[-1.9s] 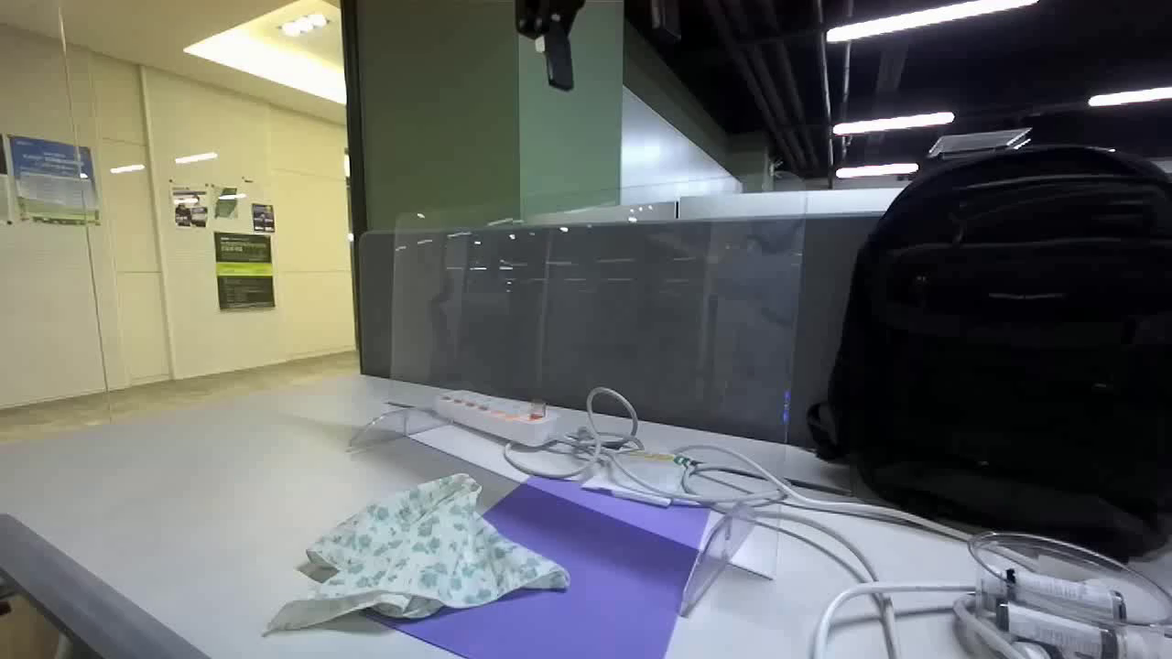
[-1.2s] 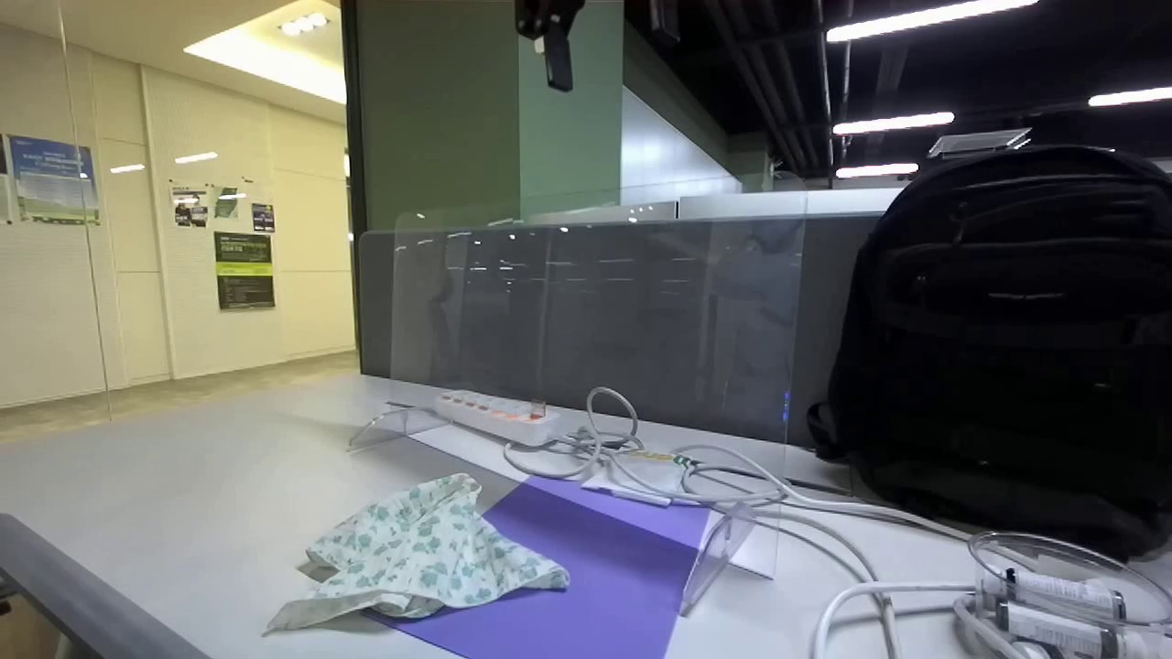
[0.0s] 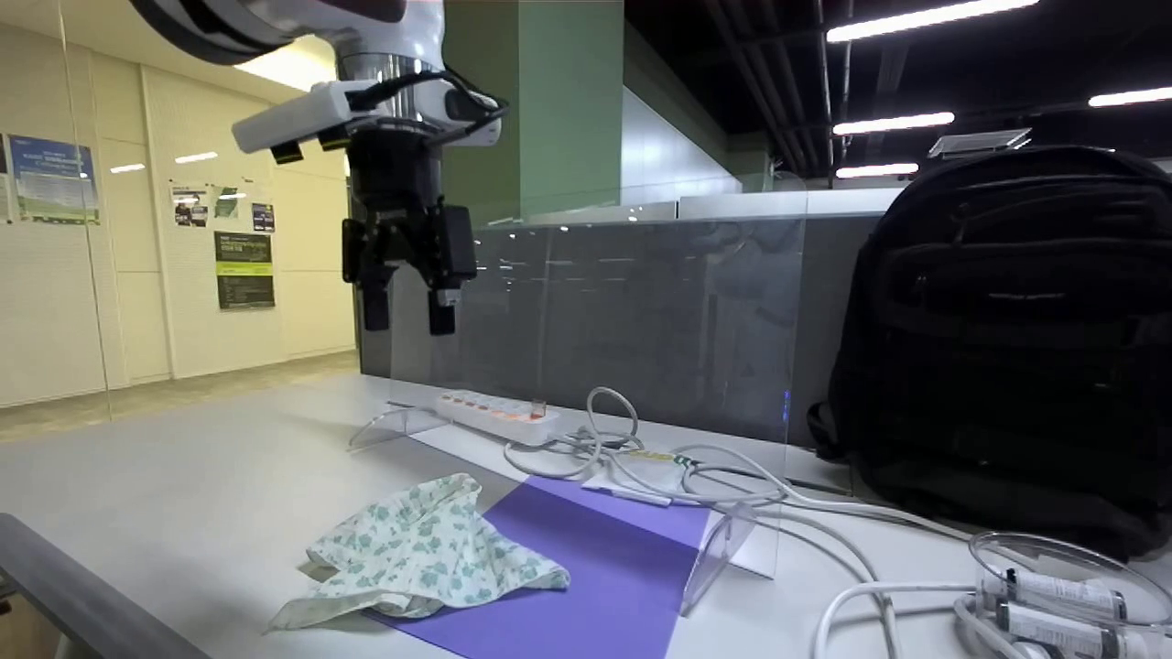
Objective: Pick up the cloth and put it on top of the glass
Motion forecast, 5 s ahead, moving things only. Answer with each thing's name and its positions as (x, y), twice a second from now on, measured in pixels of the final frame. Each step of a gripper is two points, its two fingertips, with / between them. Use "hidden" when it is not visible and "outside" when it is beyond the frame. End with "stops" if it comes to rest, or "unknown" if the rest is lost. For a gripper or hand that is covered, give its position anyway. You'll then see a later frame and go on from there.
floral cloth: (421, 556) (421, 556) (421, 556) (421, 556) (421, 556) (421, 556) (421, 558) (423, 555) (430, 538) (435, 471) (443, 362)
black robot gripper: (377, 328)/(443, 331) (399, 337)/(466, 338) (416, 388)/(483, 383) (387, 454)/(456, 464) (381, 500)/(452, 518) (403, 516)/(474, 533) (426, 517)/(470, 535) (439, 514)/(459, 525) (448, 483)/(455, 488) (449, 383)/(454, 389) (445, 268)/(452, 272)

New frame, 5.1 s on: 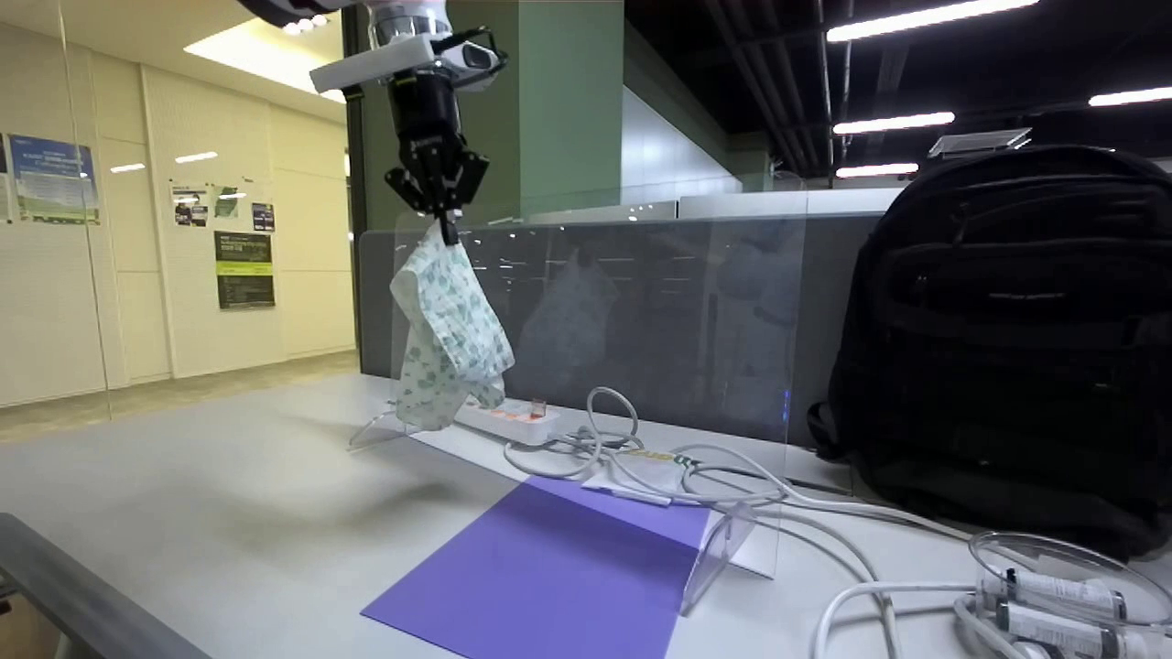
floral cloth: (447, 331) (447, 333) (442, 303) (449, 232) (469, 192) (484, 184) (487, 186) (486, 196) (482, 212) (480, 236) (476, 251)
black robot gripper: (445, 240)/(452, 243) (443, 241)/(450, 245) (440, 215)/(447, 219) (454, 152)/(459, 156) (485, 117)/(491, 120) (504, 112)/(510, 113) (505, 115)/(510, 115) (507, 127)/(513, 127) (517, 157)/(524, 157) (516, 175)/(532, 172) (502, 171)/(545, 163)

